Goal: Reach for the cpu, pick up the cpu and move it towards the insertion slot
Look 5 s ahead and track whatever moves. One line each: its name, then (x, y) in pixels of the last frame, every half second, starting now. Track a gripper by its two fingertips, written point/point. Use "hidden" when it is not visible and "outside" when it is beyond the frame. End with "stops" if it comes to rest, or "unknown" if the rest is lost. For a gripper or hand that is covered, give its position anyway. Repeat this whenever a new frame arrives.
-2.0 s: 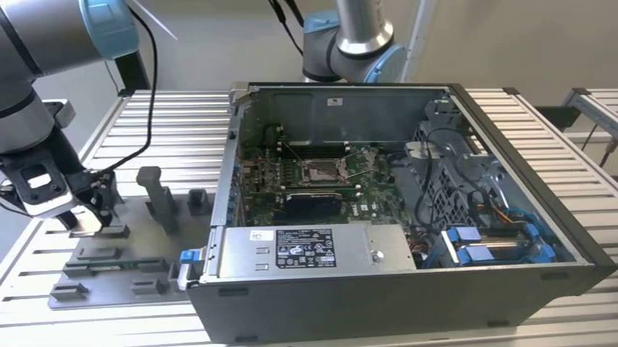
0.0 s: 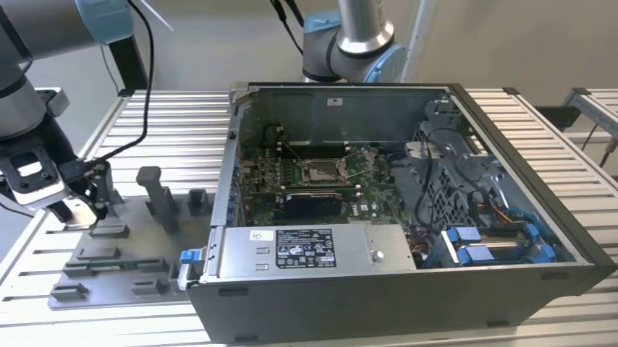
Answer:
square silver CPU: (81, 215) (80, 213) (79, 212) (78, 210) (76, 209) (75, 207) (73, 204) (71, 202) (69, 198) (66, 195) (63, 192)
black two-finger gripper: (66, 219)/(100, 216) (64, 218)/(100, 214) (63, 216)/(99, 213) (61, 214)/(98, 211) (60, 213)/(97, 210) (59, 212)/(95, 208) (57, 209)/(94, 206) (54, 206)/(92, 204) (51, 203)/(89, 200) (48, 200)/(87, 197) (46, 196)/(85, 193)

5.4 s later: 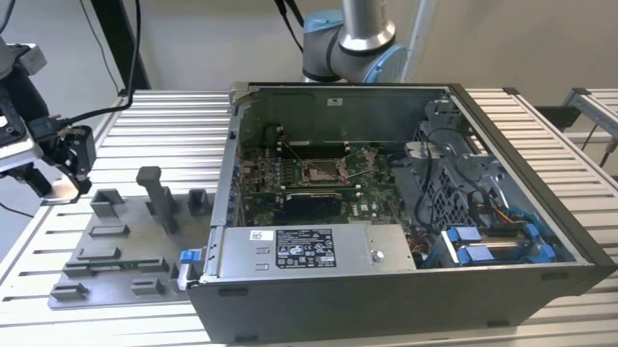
square silver CPU: (61, 190) (59, 187) (56, 184) (53, 181) (50, 177) (47, 173) (44, 170) (42, 167) stops
black two-finger gripper: (43, 194)/(83, 191) (41, 191)/(81, 188) (38, 187)/(79, 185) (35, 184)/(77, 181) (32, 180)/(74, 177) (29, 176)/(72, 173) (27, 173)/(70, 170) (24, 170)/(68, 167) stops

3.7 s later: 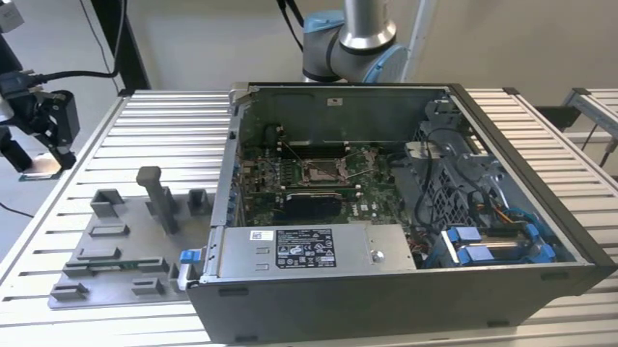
square silver CPU: (41, 166) (40, 165) (40, 165) (40, 164) (40, 164) (44, 163) (48, 163) (51, 163) stops
black two-finger gripper: (23, 169)/(68, 166) (23, 168)/(67, 165) (22, 168)/(67, 164) (22, 167)/(67, 163) (22, 167)/(67, 163) (26, 166)/(71, 163) (29, 166)/(75, 162) (33, 166)/(78, 162) stops

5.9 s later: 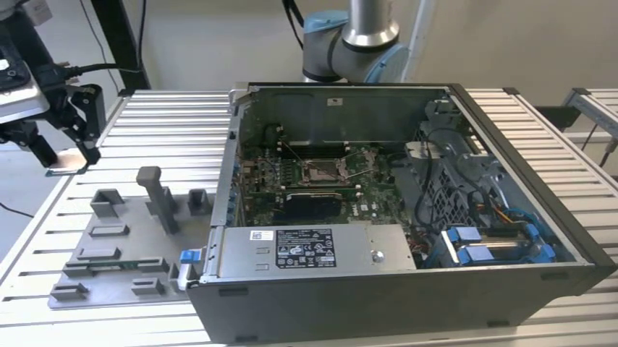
square silver CPU: (68, 161) (74, 160) (81, 160) (89, 159) (97, 159) (105, 158) (113, 157) (119, 154) (126, 152) (133, 149) (143, 148)
black two-finger gripper: (49, 164)/(93, 161) (55, 163)/(98, 160) (62, 163)/(105, 160) (70, 163)/(113, 160) (79, 162)/(121, 159) (87, 162)/(128, 159) (94, 161)/(136, 158) (101, 158)/(143, 155) (108, 155)/(149, 152) (115, 152)/(156, 149) (125, 151)/(166, 148)

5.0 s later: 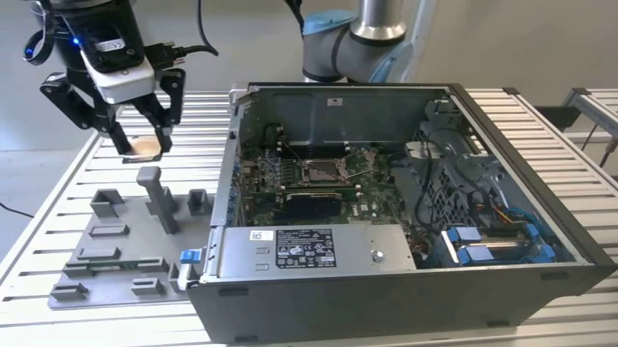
square silver CPU: (143, 148) (151, 147) (159, 147) (166, 147) (173, 147) (180, 147) (184, 147) (188, 147) (192, 146) (196, 146) (201, 146)
black two-finger gripper: (125, 151)/(166, 148) (133, 151)/(174, 148) (140, 151)/(182, 148) (147, 151)/(188, 148) (154, 151)/(195, 148) (160, 150)/(201, 148) (165, 150)/(206, 148) (169, 150)/(210, 148) (173, 150)/(214, 148) (177, 150)/(218, 148) (181, 150)/(223, 147)

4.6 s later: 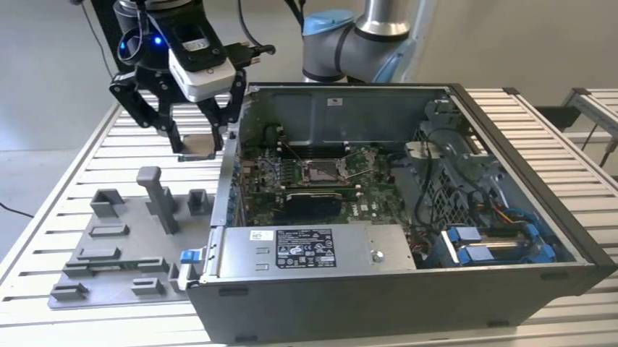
square silver CPU: (197, 146) (202, 146) (206, 146) (211, 146) (215, 146) (222, 145) (228, 145) (235, 145) (241, 145) (247, 145) (252, 145)
black two-finger gripper: (178, 150)/(219, 147) (182, 150)/(224, 147) (187, 150)/(228, 147) (191, 150)/(232, 147) (196, 149)/(237, 147) (202, 149)/(243, 147) (208, 149)/(249, 147) (215, 149)/(256, 147) (221, 149)/(263, 147) (227, 149)/(268, 147) (233, 149)/(273, 147)

